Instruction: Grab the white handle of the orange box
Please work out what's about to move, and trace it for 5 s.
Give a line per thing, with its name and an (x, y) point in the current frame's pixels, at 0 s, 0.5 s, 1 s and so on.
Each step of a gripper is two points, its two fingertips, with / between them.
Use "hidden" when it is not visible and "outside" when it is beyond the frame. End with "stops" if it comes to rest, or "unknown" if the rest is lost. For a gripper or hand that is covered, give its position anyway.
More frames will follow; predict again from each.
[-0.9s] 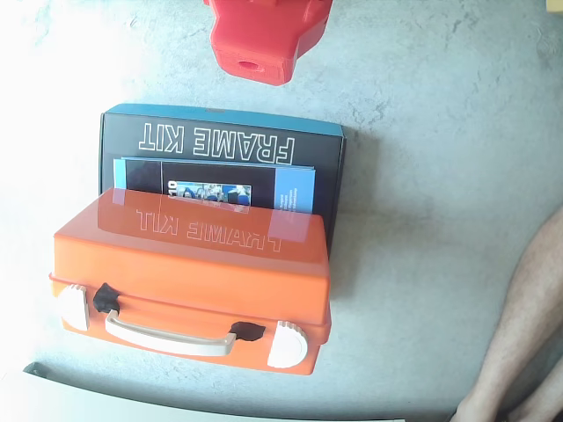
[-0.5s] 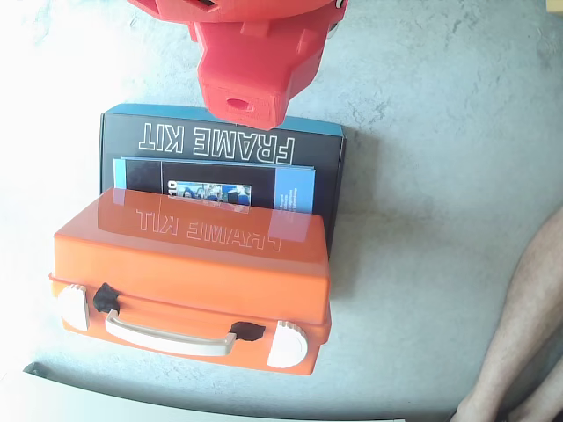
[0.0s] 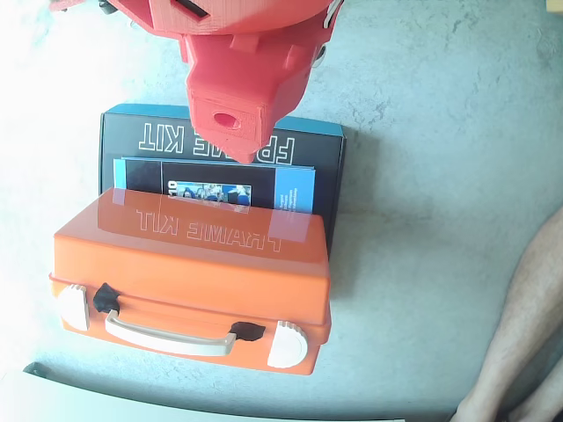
orange box with white handle: (194, 280) (194, 280) (194, 280) (194, 280) (194, 280) (194, 280) (194, 280) (194, 280) (194, 281) (192, 290) (189, 304)
red robot gripper: (245, 162)/(249, 150) (216, 200)/(221, 191) (207, 244)/(212, 234) (200, 286)/(206, 274) (199, 312)/(206, 291) (193, 353)/(201, 323) (176, 367)/(186, 332) (179, 368)/(189, 332) (183, 368)/(192, 332) (183, 374)/(191, 340) (175, 385)/(182, 363)

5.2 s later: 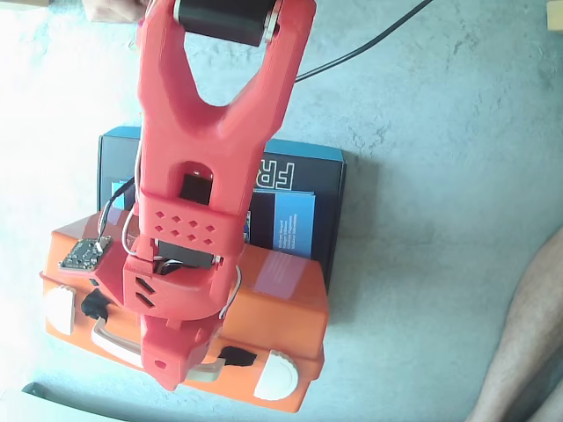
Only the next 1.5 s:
orange box with white handle: (187, 309) (231, 288) (244, 276) (263, 237)
red robot gripper: (170, 389)/(177, 375) (193, 391)/(198, 380) (175, 405)/(184, 395) (151, 417)/(166, 408)

